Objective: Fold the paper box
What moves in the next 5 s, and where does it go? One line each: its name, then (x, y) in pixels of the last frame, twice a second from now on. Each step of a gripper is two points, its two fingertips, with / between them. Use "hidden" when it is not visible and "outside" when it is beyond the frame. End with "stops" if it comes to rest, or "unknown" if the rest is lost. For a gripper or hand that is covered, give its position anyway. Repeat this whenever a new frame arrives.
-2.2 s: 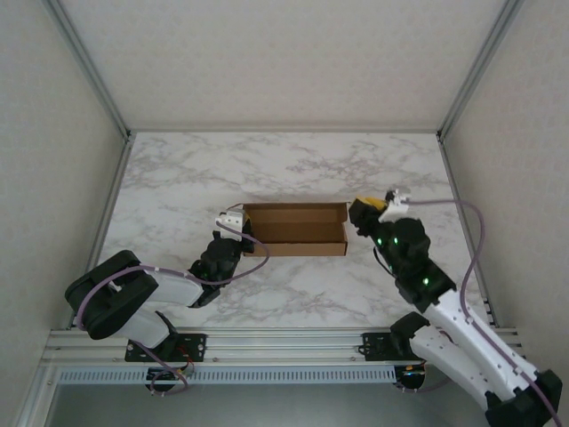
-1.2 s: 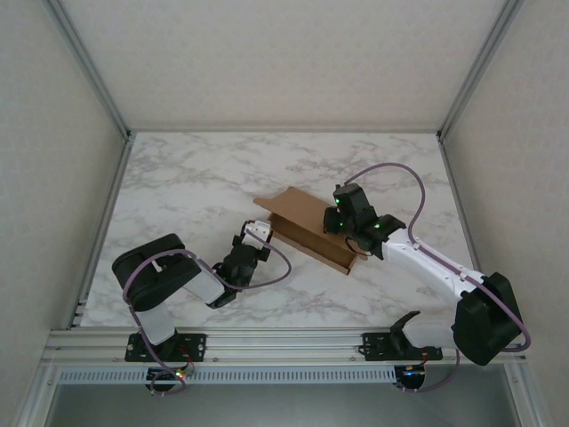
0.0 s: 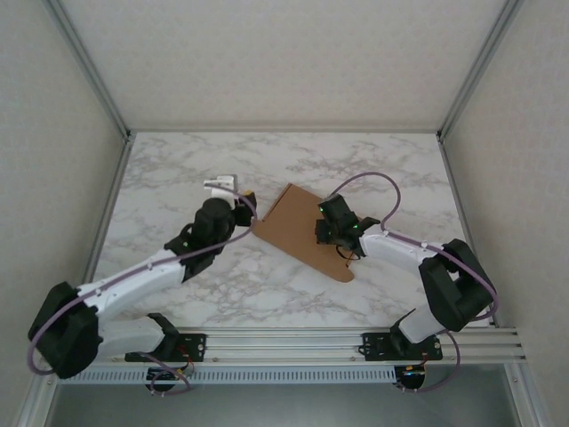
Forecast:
brown cardboard box: (311, 232) (312, 232) (312, 232) (309, 234) (302, 241) (296, 248) (293, 250) (292, 250) stops
robot's left gripper: (233, 191)/(249, 192) (259, 181)/(276, 182) (275, 196)/(290, 196) (279, 197)/(292, 198) (258, 223)/(270, 221) (245, 235)/(256, 231) (242, 237)/(256, 232) (241, 246)/(254, 241) (242, 243)/(250, 240) (242, 244)/(248, 241) (240, 244)/(245, 241)
robot's right gripper: (322, 230)/(326, 230) (333, 215)/(341, 215) (348, 238)/(374, 248) (349, 247)/(370, 260) (339, 239)/(353, 248) (329, 238)/(341, 246) (329, 241)/(342, 249) (326, 244)/(340, 252) (325, 244)/(339, 252) (329, 237)/(348, 251) (329, 234)/(345, 251)

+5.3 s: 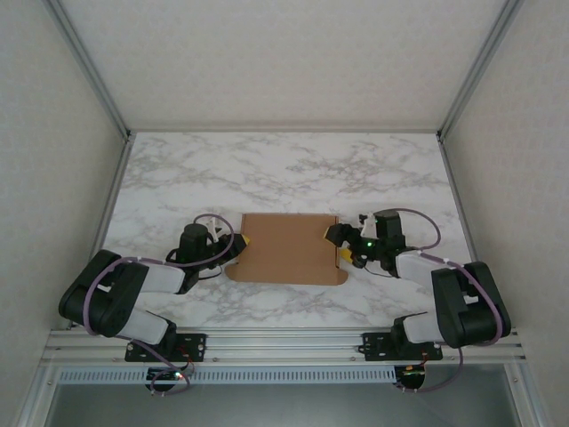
brown cardboard box: (288, 249) (287, 248) (286, 247) (287, 242) (290, 238) (293, 234) (296, 229) (299, 224) (298, 224) (299, 218) (299, 212)
robot's left gripper: (241, 243)/(245, 241) (240, 243)/(244, 240) (240, 242)/(243, 240) (237, 243)/(245, 237) (221, 234)/(236, 227) (257, 233)/(274, 250) (265, 237)/(280, 256) (268, 227)/(283, 243) (273, 228)/(285, 248) (276, 218)/(285, 233) (277, 216)/(284, 228)
robot's right gripper: (325, 236)/(338, 251) (322, 239)/(335, 255) (314, 240)/(325, 256) (318, 234)/(323, 243) (322, 231)/(327, 241) (324, 226)/(329, 238) (325, 224)/(329, 237) (327, 220)/(331, 233) (327, 220)/(331, 233) (327, 217)/(330, 231) (326, 213)/(330, 231)

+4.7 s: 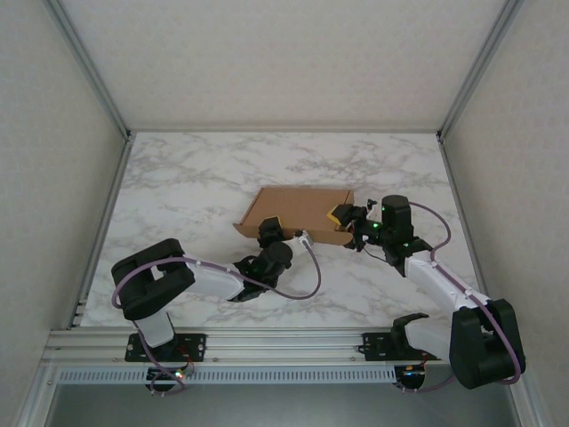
brown cardboard box: (300, 215) (299, 210) (298, 206) (298, 208) (299, 223) (300, 238) (300, 244) stops
robot's left gripper: (277, 217)/(285, 230) (275, 214)/(283, 226) (273, 210)/(280, 223) (285, 199)/(291, 216) (277, 219)/(280, 237) (279, 231)/(280, 250) (282, 234)/(282, 254) (286, 225)/(286, 249) (290, 212)/(291, 240) (289, 205)/(293, 234) (244, 191)/(264, 216)
robot's right gripper: (328, 215)/(330, 229) (326, 211)/(330, 232) (334, 215)/(341, 238) (357, 203)/(376, 214) (352, 200)/(374, 209) (311, 215)/(314, 217) (281, 239)/(284, 240) (283, 230)/(295, 234) (307, 202)/(325, 205) (313, 199)/(331, 200) (347, 210)/(367, 198)

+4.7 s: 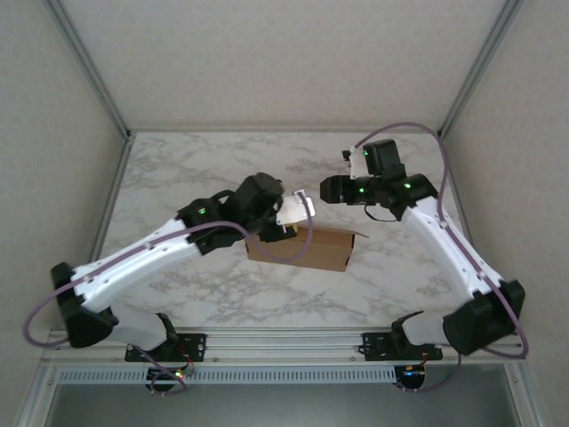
brown cardboard box: (300, 246) (299, 246) (299, 246) (299, 245) (298, 243) (298, 243) (297, 243) (295, 241) (295, 241) (293, 238) (293, 237)
robot's left gripper: (284, 192)/(293, 221) (231, 197)/(252, 218) (212, 204)/(234, 223) (207, 206)/(229, 224) (216, 208)/(235, 225) (225, 202)/(241, 218) (222, 209)/(238, 225) (223, 216)/(239, 234) (225, 212)/(238, 225) (235, 214)/(237, 216) (226, 208)/(232, 213)
robot's right gripper: (323, 191)/(341, 191) (356, 226)/(374, 208) (362, 255)/(370, 240) (356, 239)/(360, 231) (356, 230)/(357, 230) (356, 230)/(356, 230) (355, 227)/(355, 227) (352, 227)/(352, 227) stops

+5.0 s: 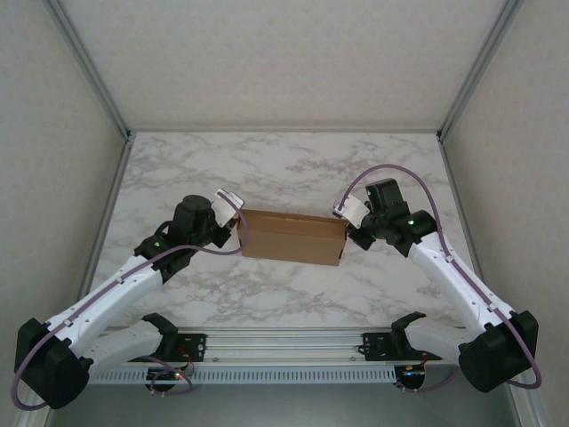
robot's left gripper: (226, 208)/(232, 213) (235, 212)/(235, 213) (237, 209)/(238, 210) (238, 209)/(238, 209) (240, 202)/(241, 203) (241, 207)/(242, 207) (240, 210)/(240, 210) (238, 211)/(238, 211) (235, 211)/(236, 212) (236, 218)/(236, 218) (238, 219)/(239, 219)
robot's right gripper: (350, 225)/(350, 225) (348, 229)/(351, 225) (350, 226)/(356, 217) (356, 232)/(358, 229) (353, 222)/(353, 222) (349, 211)/(349, 211) (347, 211)/(347, 211) (346, 211)/(346, 211) (346, 214)/(346, 214) (346, 218)/(346, 218) (345, 220)/(347, 220)

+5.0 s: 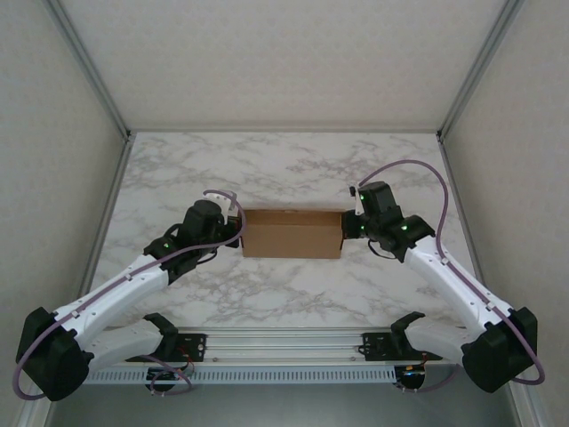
robot's left gripper: (238, 219)/(239, 219) (239, 220)/(239, 220) (239, 220)/(239, 220) (238, 220)/(238, 220) (230, 228)/(240, 230) (234, 234)/(242, 236) (230, 212)/(240, 213) (243, 224)/(249, 224) stops
robot's right gripper: (345, 220)/(347, 220) (343, 223)/(352, 222) (335, 200)/(335, 200) (335, 213)/(335, 213) (335, 220)/(335, 220) (335, 218)/(335, 218) (335, 218)/(335, 218) (335, 218)/(335, 218) (337, 219)/(337, 219) (343, 216)/(343, 217) (342, 215)/(342, 215)

